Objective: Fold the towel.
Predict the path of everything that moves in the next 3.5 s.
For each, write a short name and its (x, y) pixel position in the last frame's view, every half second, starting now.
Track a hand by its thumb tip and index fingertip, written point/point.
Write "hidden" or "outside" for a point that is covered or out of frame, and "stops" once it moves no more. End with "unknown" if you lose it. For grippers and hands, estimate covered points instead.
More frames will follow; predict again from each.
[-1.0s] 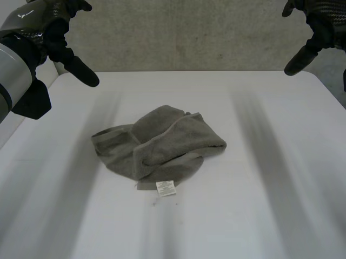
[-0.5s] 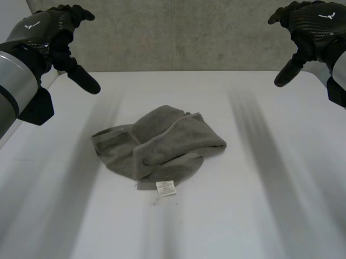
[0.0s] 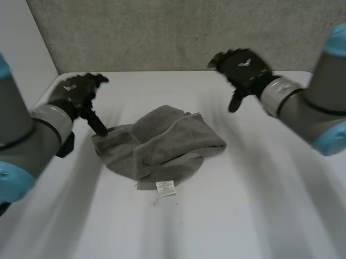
gray towel: (159, 146) (159, 123) (159, 67) (182, 125) (179, 99) (180, 112) (183, 134) (185, 152)
left hand: (104, 133)/(108, 81) (93, 98)/(97, 65) outside (69, 87)/(70, 63) (76, 95)/(81, 85) (76, 110)/(83, 102) (75, 127)/(83, 118) (75, 140)/(83, 131)
right hand: (231, 110)/(209, 66) (217, 80)/(201, 54) outside (275, 115)/(256, 101) (256, 134)/(237, 114) (262, 158)/(243, 133) (274, 182)/(256, 154) (284, 201)/(265, 170)

